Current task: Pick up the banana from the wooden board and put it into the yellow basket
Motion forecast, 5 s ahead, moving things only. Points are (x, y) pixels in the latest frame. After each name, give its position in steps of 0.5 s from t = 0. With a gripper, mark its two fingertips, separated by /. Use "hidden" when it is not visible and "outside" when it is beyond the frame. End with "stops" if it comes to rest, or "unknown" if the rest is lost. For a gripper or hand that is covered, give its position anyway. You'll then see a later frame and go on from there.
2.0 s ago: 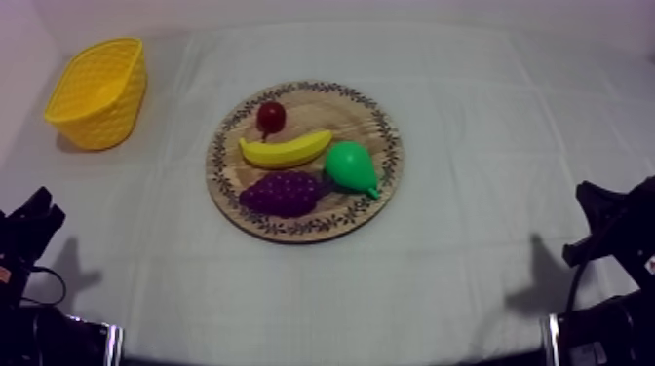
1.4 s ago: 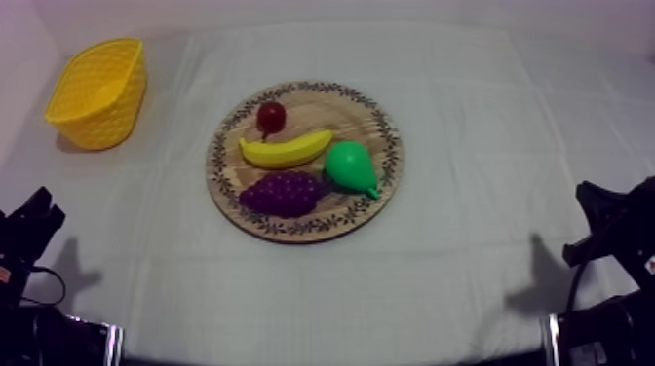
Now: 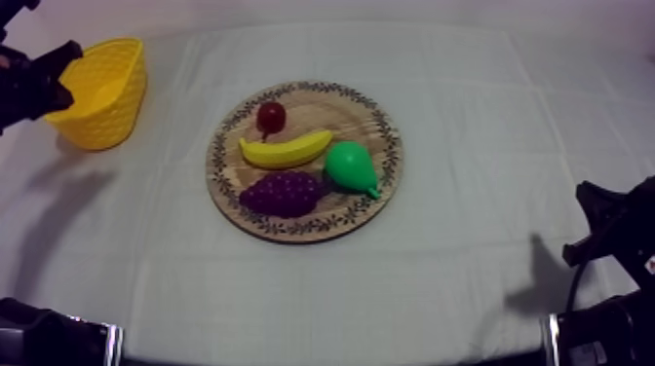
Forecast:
yellow toy banana: (286, 152) (286, 152) (286, 152) (286, 152) (286, 152) (286, 152) (286, 152) (286, 152) (287, 151) (287, 144) (283, 131)
robot's left gripper: (70, 102)/(71, 102) (119, 94)/(120, 93) (230, 103)/(230, 103) (284, 115)/(284, 115) (260, 108)/(260, 109) (263, 113)/(264, 120) (262, 112)/(269, 144) (274, 121)/(284, 157) (285, 132)/(294, 165) (289, 141)/(297, 164) (292, 144)/(299, 161)

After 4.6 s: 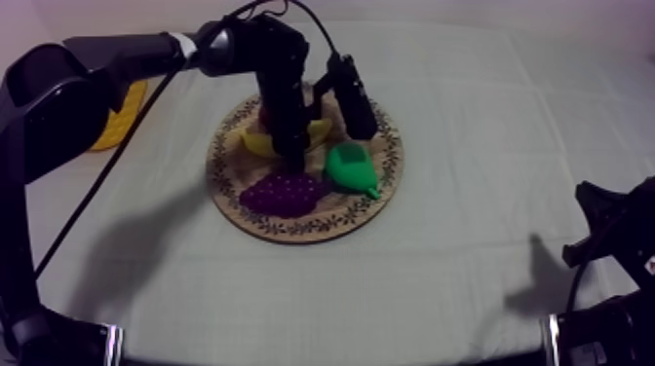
yellow toy banana: (287, 142) (282, 129) (265, 104) (220, 57) (121, 50) (76, 75) (85, 90) (83, 100) stops
robot's left gripper: (289, 143)/(297, 162) (291, 143)/(298, 160) (277, 100)/(286, 119) (222, 60)/(234, 77) (121, 53)/(136, 62) (79, 70)/(94, 75) (87, 84)/(108, 89) (82, 79)/(109, 83) (68, 73)/(78, 72) (57, 157)/(57, 157) (53, 209)/(53, 209)

